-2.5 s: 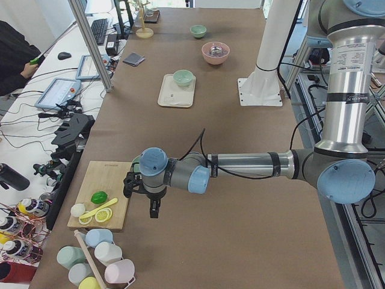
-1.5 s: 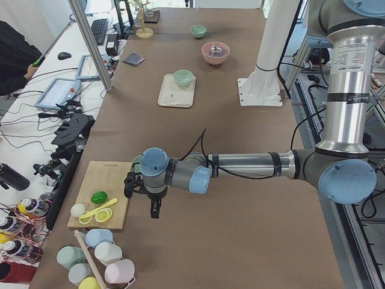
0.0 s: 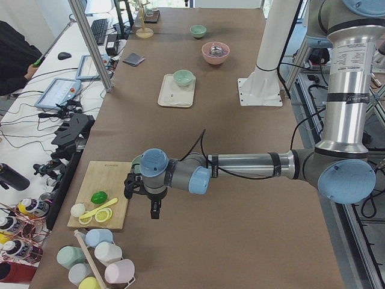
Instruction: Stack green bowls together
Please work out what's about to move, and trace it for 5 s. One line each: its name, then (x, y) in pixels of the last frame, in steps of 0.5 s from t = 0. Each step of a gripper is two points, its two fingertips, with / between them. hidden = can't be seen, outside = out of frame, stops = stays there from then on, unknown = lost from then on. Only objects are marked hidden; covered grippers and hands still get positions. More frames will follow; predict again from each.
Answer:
robot's left gripper: (157, 214)/(159, 193) (155, 207)/(158, 186) (152, 193)/(157, 174) (137, 187)/(143, 168) (137, 189)/(142, 172) (139, 186)/(145, 170) (142, 182)/(145, 171) (145, 179)/(146, 175) (148, 170)/(148, 170) (143, 147)/(143, 146) (143, 119)/(142, 118)
robot's right gripper: (187, 7)/(187, 2) (186, 7)/(187, 2) (185, 7)/(185, 2) (184, 8)/(183, 4) (183, 9)/(183, 4) (183, 9)/(183, 5) (183, 9)/(183, 5) (183, 9)/(183, 5) (183, 9)/(183, 5) (187, 11)/(187, 8) (191, 18)/(190, 14)

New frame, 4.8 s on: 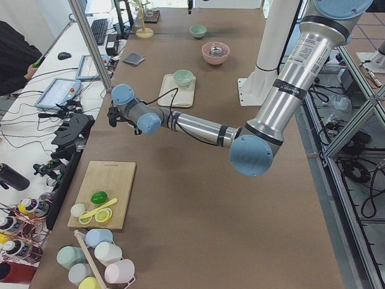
green bowl: hidden hidden (143, 92) (143, 91) (146, 87) (154, 79) (161, 73) (170, 74) (179, 75) (183, 76) (183, 76)
green bowl: (198, 31) (198, 31) (198, 31) (198, 31) (198, 30) (198, 29) (197, 27) (194, 27) (192, 26) (189, 25) (185, 22)
robot's left gripper: (141, 129)/(141, 128) (145, 107)/(145, 106) (149, 101)/(149, 100) (149, 99)/(149, 99) (149, 99)/(149, 98) (157, 88)/(157, 87) (167, 79)/(166, 78) (176, 79)/(176, 78) (182, 79)/(182, 78) stops
robot's right gripper: (190, 15)/(189, 11) (193, 22)/(191, 18) (195, 27)/(193, 23) (196, 28)/(195, 26) (197, 28)/(197, 28) (198, 27)/(198, 27) (196, 25)/(196, 25) (195, 25)/(195, 25) (193, 25)/(193, 25) (188, 22)/(188, 22) (186, 21)/(186, 21)

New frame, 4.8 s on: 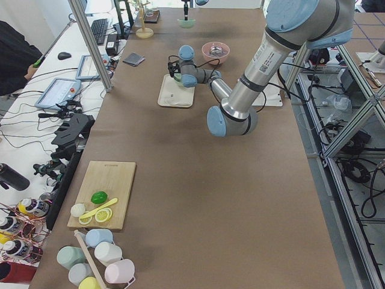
green bowl: (186, 23) (183, 21) (179, 24) (176, 36) (176, 47) (178, 55) (181, 63) (182, 69) (182, 73) stops
robot's left gripper: (185, 79)/(184, 79) (182, 82)/(180, 72) (173, 83)/(171, 69) (167, 85)/(165, 71) (167, 87)/(164, 72) (166, 87)/(163, 72) (155, 99)/(153, 82) (149, 112)/(148, 95) (149, 117)/(148, 100) (143, 130)/(143, 113) (130, 155)/(134, 137)
robot's right gripper: (186, 21)/(186, 21) (185, 20)/(185, 20) (177, 18)/(177, 18) (172, 32)/(172, 32) (179, 50)/(179, 50) (179, 58)/(179, 58) (180, 63)/(180, 62) (180, 66)/(180, 65) (179, 65)/(178, 63) (169, 50)/(168, 48) (163, 34)/(163, 31)

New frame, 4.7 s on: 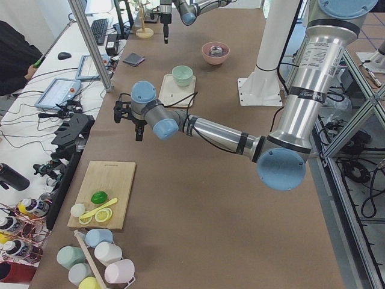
robot's left gripper: (139, 138)/(140, 121) (131, 165)/(135, 146) (141, 183)/(143, 163) (149, 198)/(150, 178) (156, 209)/(159, 188) (159, 212)/(161, 192) (160, 216)/(162, 195) stops
robot's right gripper: (166, 44)/(166, 42) (164, 30)/(163, 26) (175, 21)/(174, 15) (183, 16)/(183, 10) (186, 14)/(186, 8) (190, 10)/(190, 4) (191, 10)/(191, 4) (189, 12)/(189, 7) (187, 11)/(188, 6) stops

